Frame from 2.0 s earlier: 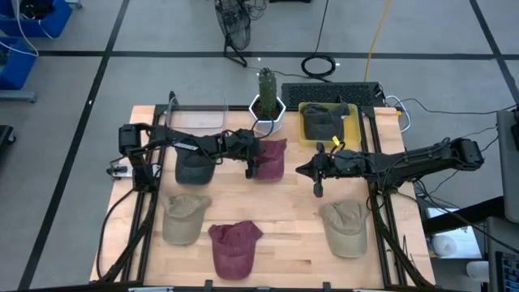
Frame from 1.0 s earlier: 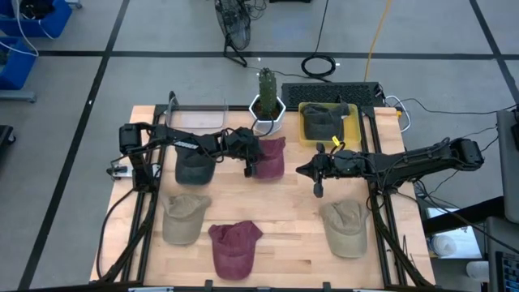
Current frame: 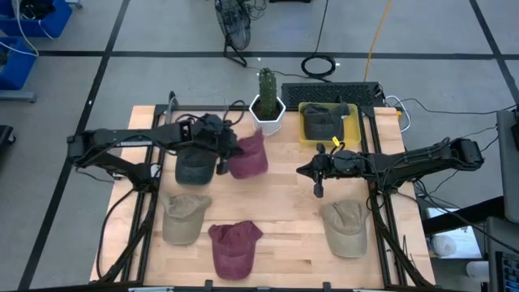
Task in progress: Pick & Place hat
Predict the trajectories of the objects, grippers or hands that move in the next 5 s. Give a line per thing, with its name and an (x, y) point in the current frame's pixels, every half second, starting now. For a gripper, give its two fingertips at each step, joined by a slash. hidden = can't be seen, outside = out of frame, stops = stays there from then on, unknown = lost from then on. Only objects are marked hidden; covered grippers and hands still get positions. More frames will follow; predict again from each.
maroon cap: (247, 156) (227, 134) (212, 121) (209, 119) (207, 118) (205, 117) stops
robot's left gripper: (245, 152)/(245, 152) (224, 132)/(225, 132) (211, 118)/(211, 118) (207, 114)/(208, 114) (204, 110)/(205, 111) (205, 107)/(207, 110) (225, 113)/(227, 117) (226, 117)/(232, 128) (225, 123)/(233, 138) (222, 122)/(229, 132) (219, 121)/(224, 127)
robot's right gripper: (296, 170)/(296, 170) (297, 168)/(297, 168) (296, 163)/(296, 163) (296, 164)/(296, 163) (296, 164)/(296, 163) (296, 164)/(296, 163) (296, 164)/(296, 163) (296, 164)/(296, 163) (296, 158)/(296, 158) stops

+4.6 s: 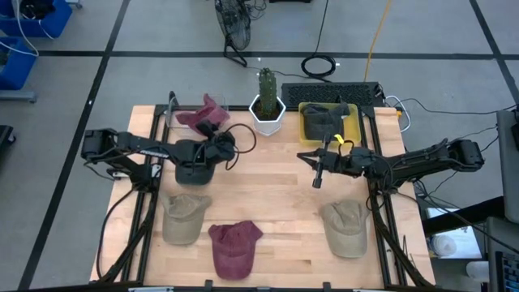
robot's left gripper: (221, 121)/(228, 130) (220, 122)/(223, 127) (219, 124)/(220, 126) (212, 123)/(212, 124) (217, 132)/(218, 135) (214, 126)/(219, 137) (212, 126)/(215, 133) (212, 126)/(212, 126) (209, 122)/(210, 122) (208, 119)/(209, 120) (201, 120)/(203, 121)

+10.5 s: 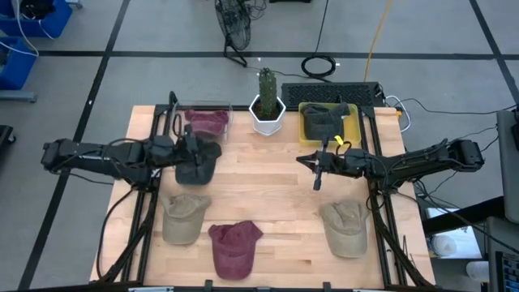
maroon cap: (234, 249) (234, 249) (234, 249) (234, 249) (234, 249) (234, 249) (235, 249) (236, 245) (239, 225) (241, 205) (241, 186)
robot's left gripper: (220, 145)/(222, 151) (227, 174)/(226, 180) (235, 198)/(234, 205) (243, 220)/(242, 228) (231, 252)/(230, 259) (228, 243)/(229, 260) (231, 240)/(230, 256) (232, 245)/(231, 255) (230, 243)/(230, 247) (235, 217)/(235, 217) (237, 184)/(236, 185)
robot's right gripper: (296, 158)/(296, 157) (296, 155)/(296, 154) (298, 143)/(298, 143) (301, 140)/(301, 140) (303, 146)/(303, 145) (302, 147)/(302, 147) stops

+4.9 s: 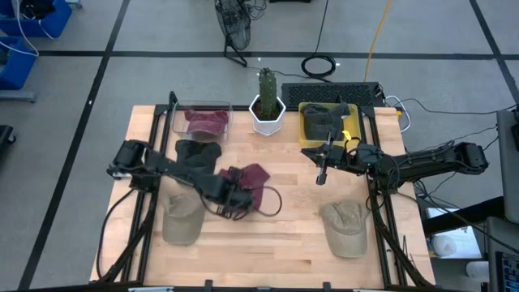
maroon cap: (242, 189) (233, 173) (224, 157) (214, 144) (204, 132) (206, 121) (207, 122) (205, 121) stops
robot's left gripper: (236, 190)/(236, 190) (236, 178)/(236, 178) (225, 165)/(224, 165) (199, 139)/(199, 139) (193, 133)/(193, 133) (192, 126)/(192, 126) (197, 123)/(196, 123) (198, 118)/(197, 121) (212, 129)/(212, 138) (216, 136)/(218, 147) (204, 135)/(205, 144)
robot's right gripper: (301, 149)/(301, 149) (301, 150)/(301, 150) (301, 150)/(301, 150) (301, 150)/(301, 150) (300, 152)/(300, 152) (301, 147)/(302, 147) (302, 148)/(302, 148) (302, 148)/(302, 148) (302, 148)/(302, 148) (301, 152)/(301, 152) (300, 162)/(300, 161)

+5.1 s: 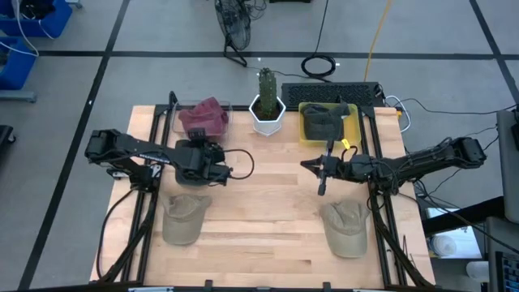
robot's left gripper: (204, 133)/(205, 142) (202, 128)/(205, 137) (198, 121)/(201, 128) (198, 124)/(198, 124) (196, 127)/(197, 128) (195, 124)/(195, 125) (199, 116)/(199, 117) (195, 123)/(195, 124) (200, 118)/(201, 123) (201, 114)/(203, 121) (198, 103)/(202, 109)

